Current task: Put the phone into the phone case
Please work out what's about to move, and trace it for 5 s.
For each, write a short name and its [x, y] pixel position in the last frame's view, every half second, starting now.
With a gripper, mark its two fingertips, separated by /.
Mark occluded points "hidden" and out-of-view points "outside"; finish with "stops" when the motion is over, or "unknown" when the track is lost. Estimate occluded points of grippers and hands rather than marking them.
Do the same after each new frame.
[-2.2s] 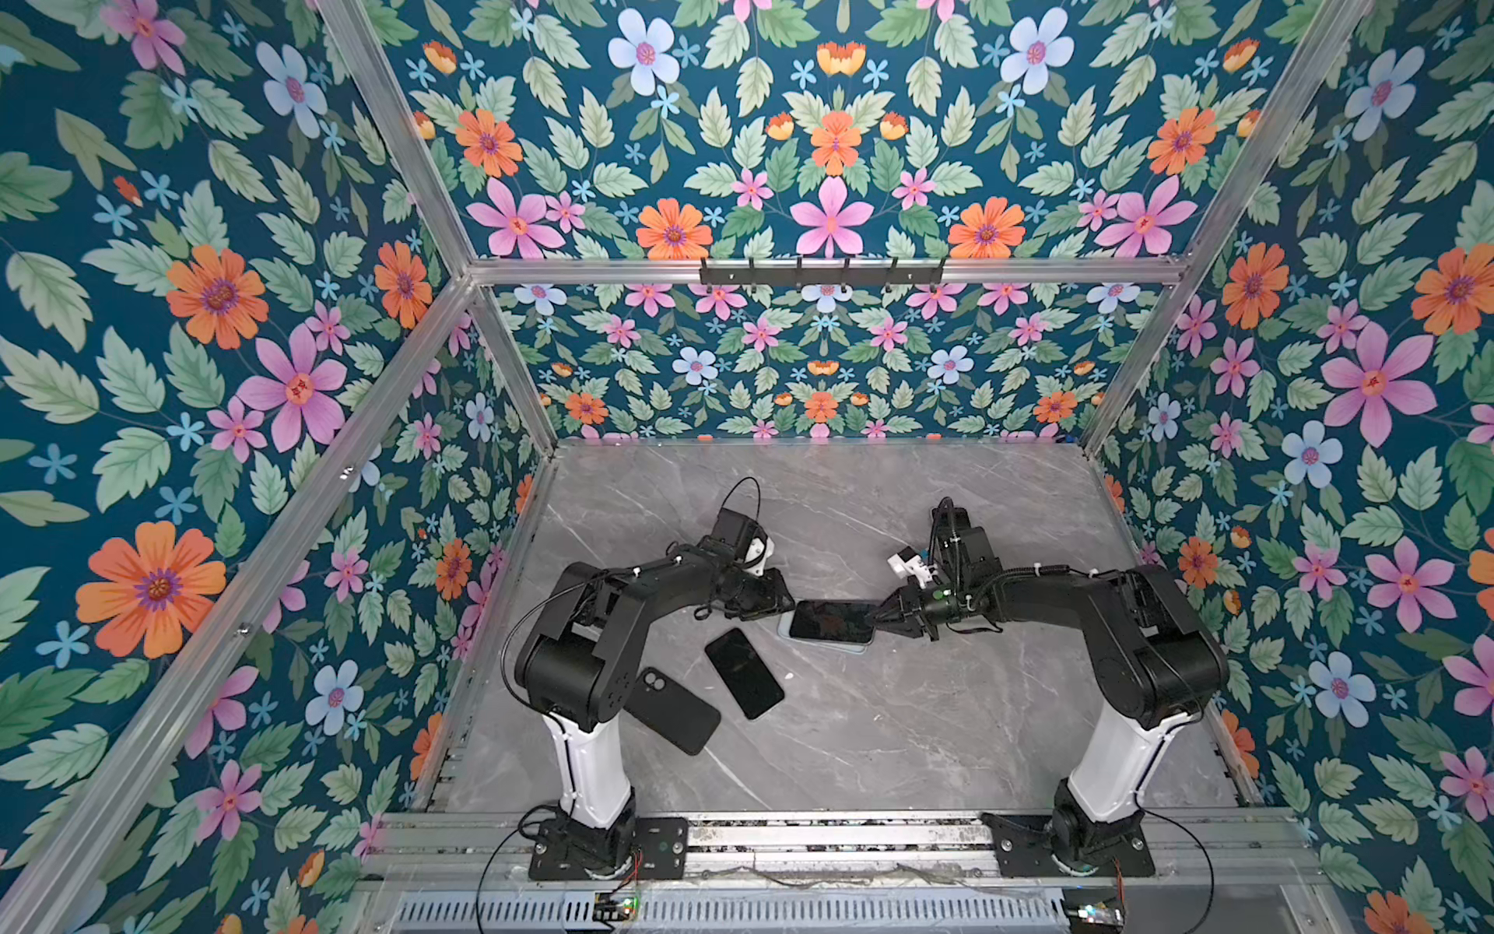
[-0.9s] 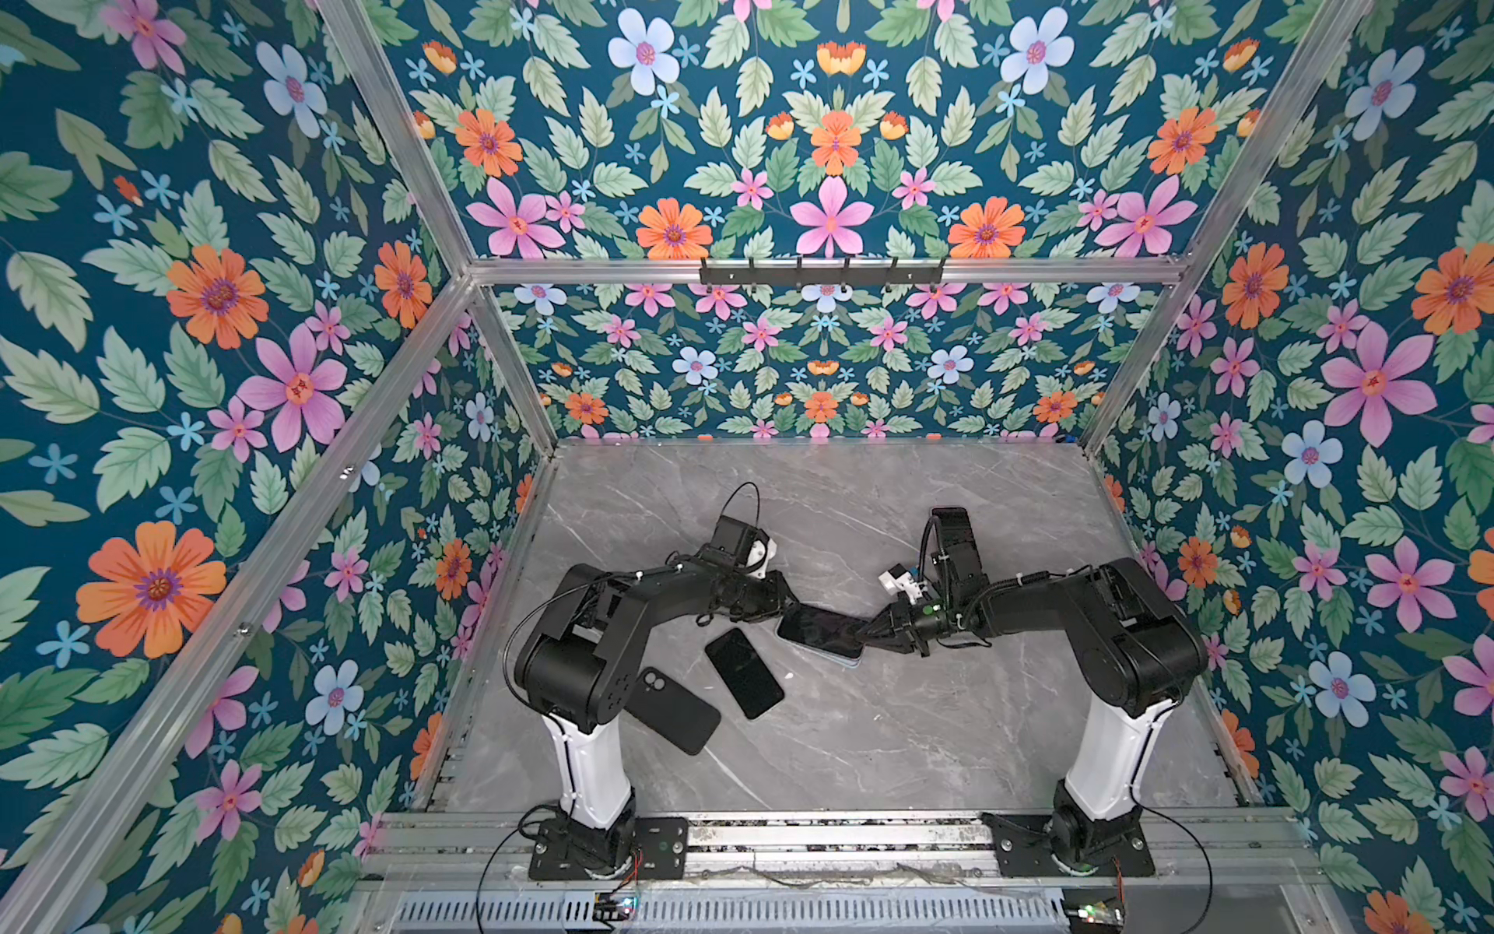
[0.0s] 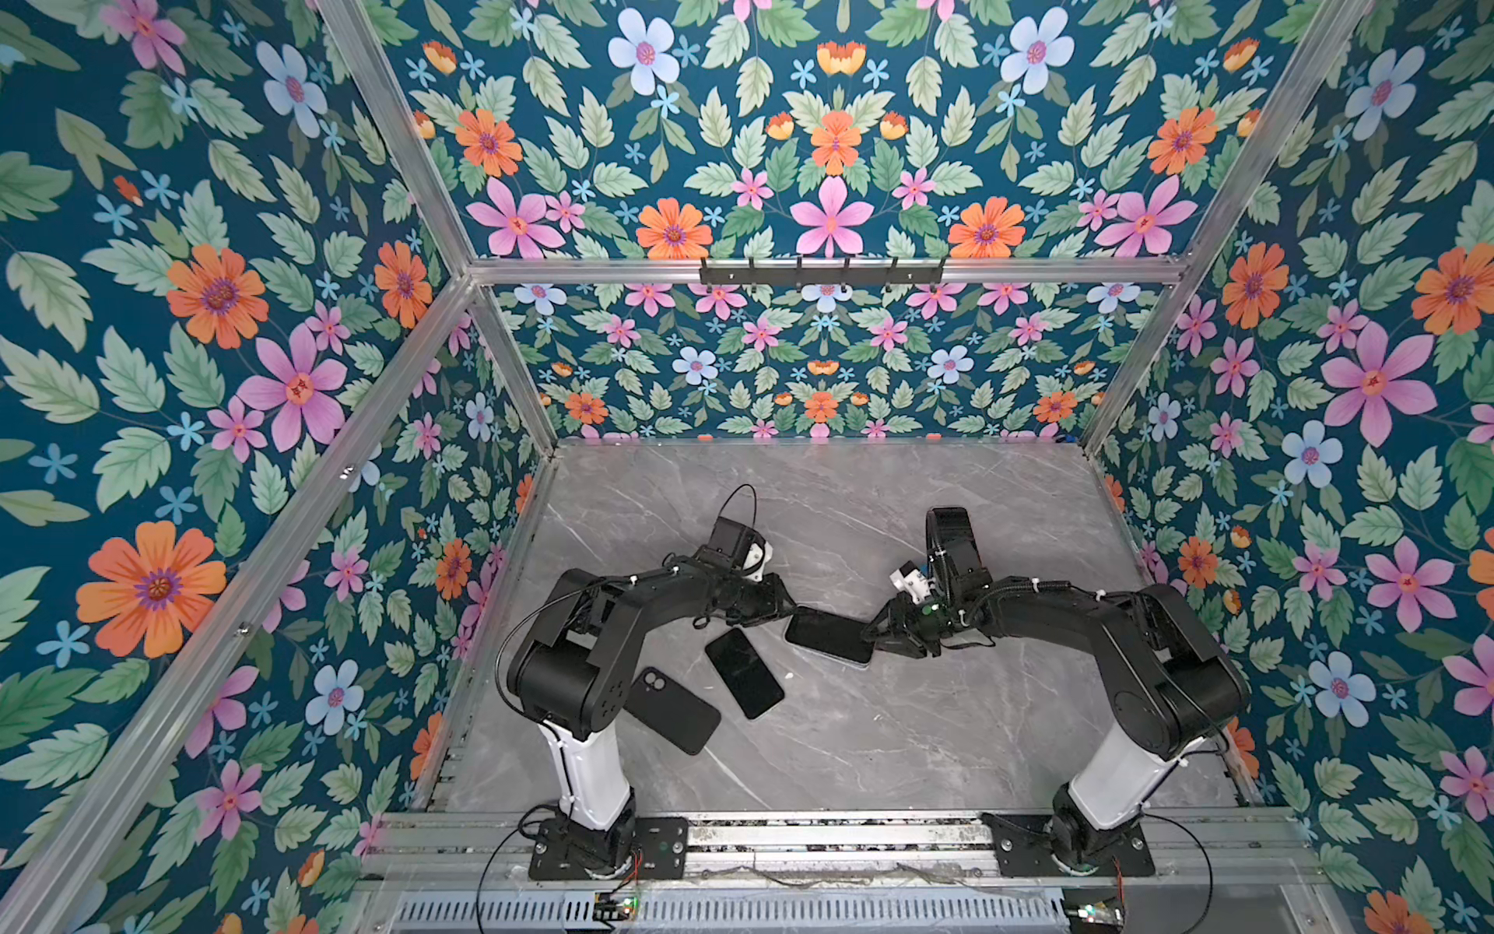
robot's left gripper: [780, 613]/[795, 609] [772, 619]/[796, 613] [786, 653]/[812, 645] [796, 634]/[819, 627] [799, 626]/[820, 619] [795, 637]/[816, 628] [803, 631]/[819, 624] [803, 632]/[819, 626] [803, 634]/[819, 628] [803, 637]/[818, 630] [793, 642]/[807, 636]
robot's right gripper: [862, 635]/[873, 644] [867, 623]/[887, 633] [857, 631]/[883, 637] [853, 648]/[871, 651] [851, 648]/[873, 647] [849, 635]/[875, 633] [836, 663]/[856, 659] [827, 673]/[852, 663] [827, 679]/[854, 664] [834, 670]/[849, 661] [840, 672]/[860, 665]

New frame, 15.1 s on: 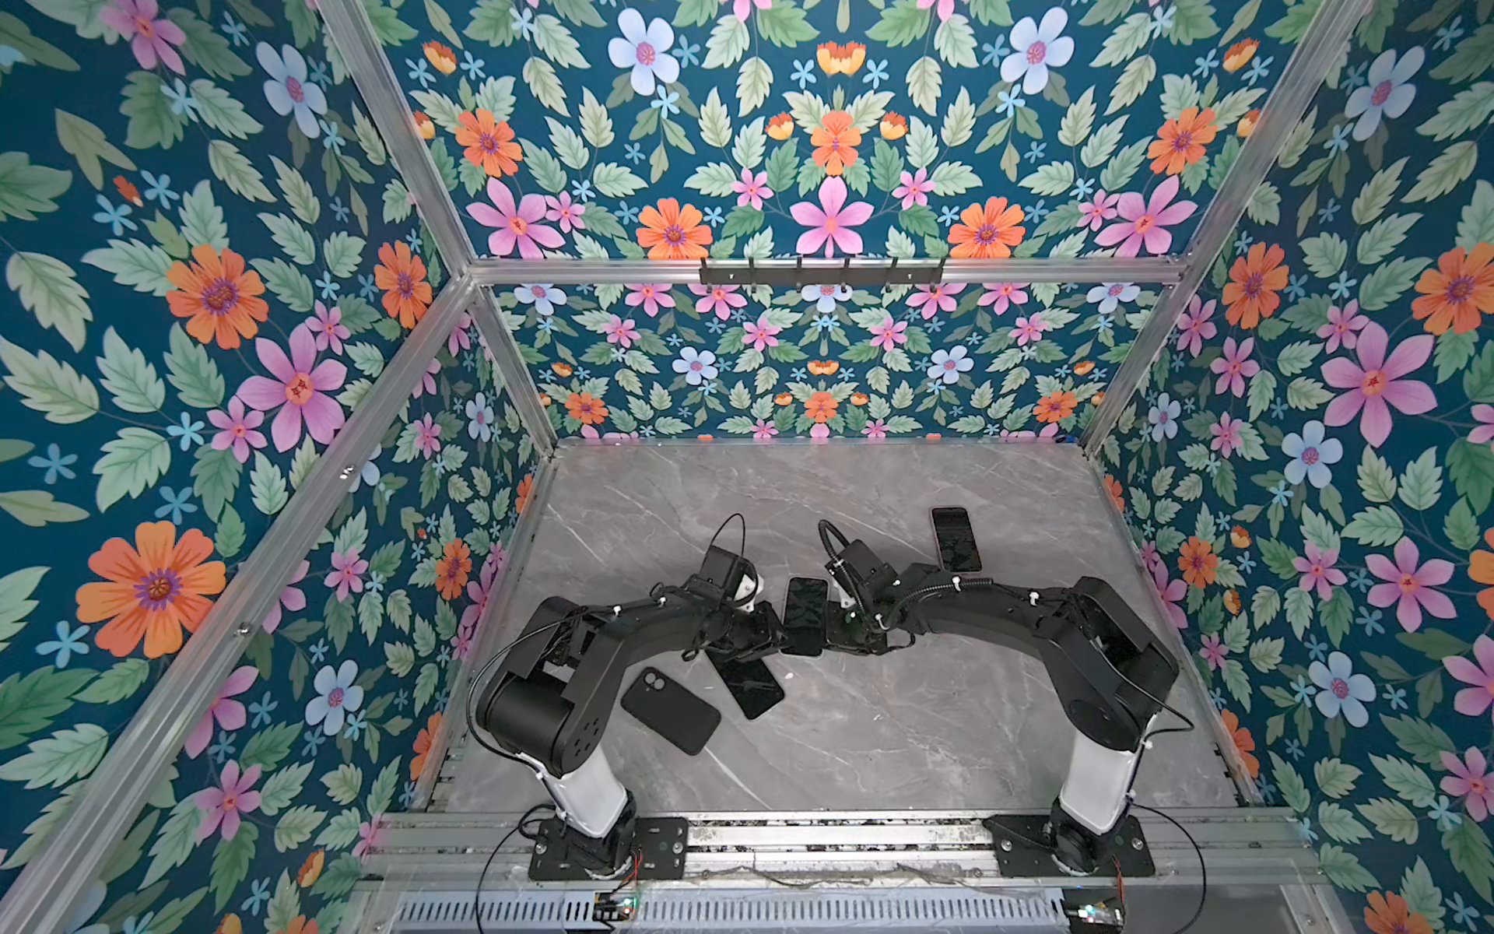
black phone: [805, 616] [810, 614] [810, 614] [810, 614] [810, 614] [810, 614] [810, 614] [811, 614] [826, 609] [870, 580] [896, 545]
light blue phone case: [805, 616] [810, 616] [810, 616] [810, 616] [810, 616] [810, 616] [810, 616] [811, 616] [826, 611] [870, 582] [896, 548]
robot's left gripper: [777, 648]/[791, 642] [790, 650]/[799, 646] [791, 651]/[800, 647] [783, 647]/[796, 641] [751, 629]/[781, 616] [738, 636]/[769, 622] [733, 644]/[765, 629] [729, 646]/[761, 630] [730, 643]/[761, 628] [751, 619]/[780, 605] [760, 604]/[788, 589]
robot's right gripper: [821, 643]/[833, 645] [821, 645]/[833, 647] [828, 647]/[833, 647] [825, 637]/[834, 638] [814, 607]/[834, 610] [791, 607]/[837, 610] [789, 613]/[835, 614] [792, 616]/[833, 616] [798, 611]/[838, 611] [859, 578]/[898, 580] [878, 544]/[914, 545]

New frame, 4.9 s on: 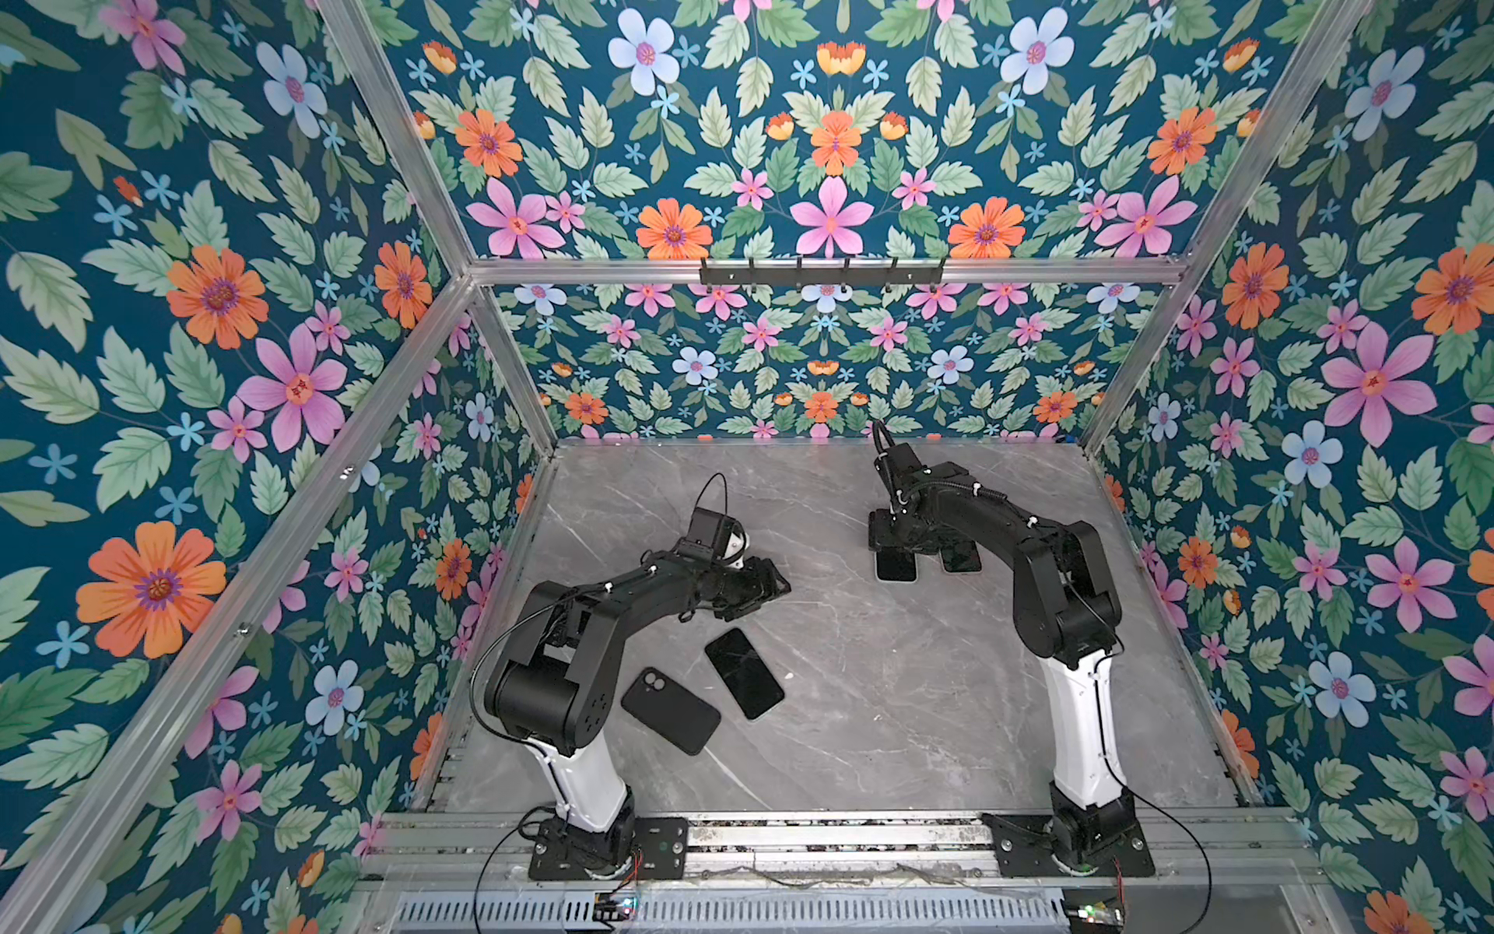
robot's left gripper: [760, 602]/[788, 588] [759, 605]/[787, 590] [758, 604]/[787, 589] [755, 598]/[785, 584] [730, 619]/[763, 607] [714, 645]/[747, 633] [685, 656]/[716, 637] [673, 654]/[704, 632] [671, 657]/[702, 634] [673, 659]/[703, 637] [693, 654]/[719, 631]
robot's right gripper: [878, 545]/[915, 548] [888, 544]/[924, 544] [886, 547]/[921, 547] [883, 543]/[926, 542] [842, 591]/[886, 583] [787, 638]/[830, 622] [749, 664]/[792, 644] [733, 685]/[777, 659] [726, 690]/[769, 661] [737, 691]/[774, 664] [741, 688]/[774, 665]

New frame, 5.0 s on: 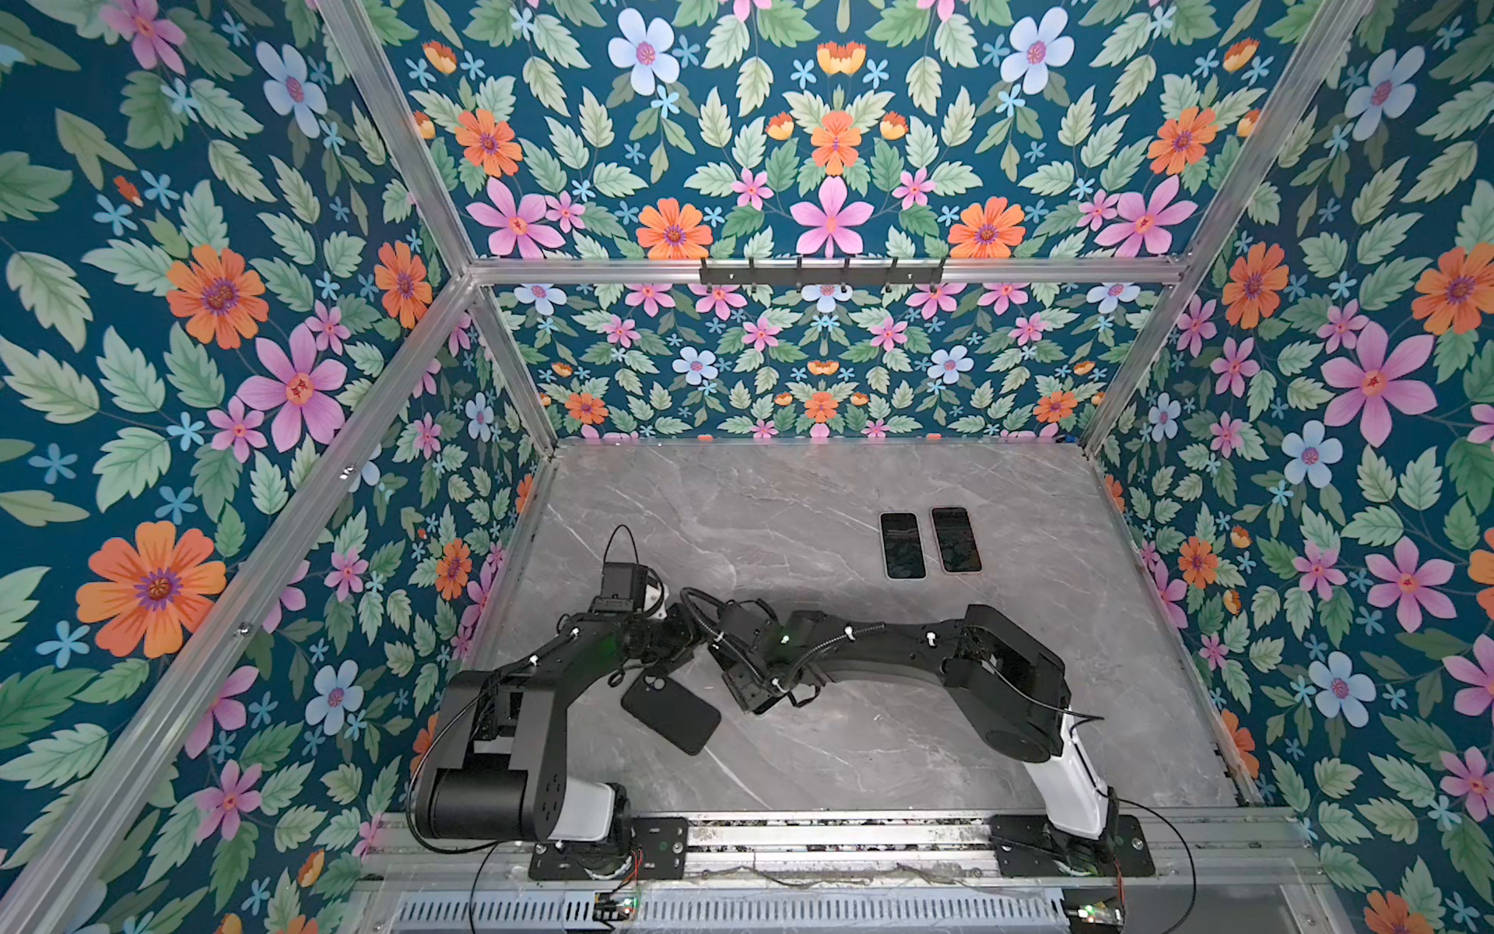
black phone: [745, 670] [749, 661] [750, 655] [751, 650] [752, 638] [752, 616] [752, 595] [754, 584] [755, 572] stops
robot's left gripper: [693, 654]/[719, 631] [707, 655]/[726, 635] [715, 653]/[722, 644] [723, 644]/[725, 641] [725, 633]/[727, 631] [720, 614]/[721, 611] [723, 585]/[723, 583] [723, 566]/[722, 565] [724, 565]/[723, 563] [723, 567]/[723, 565] [721, 582]/[722, 560]
robot's right gripper: [741, 688]/[774, 665] [742, 681]/[774, 661] [738, 678]/[769, 659] [739, 675]/[772, 658] [741, 665]/[782, 641] [765, 624]/[799, 621] [785, 597]/[806, 614] [794, 578]/[804, 600] [790, 574]/[793, 583] [791, 574]/[791, 576] [804, 579]/[805, 581]

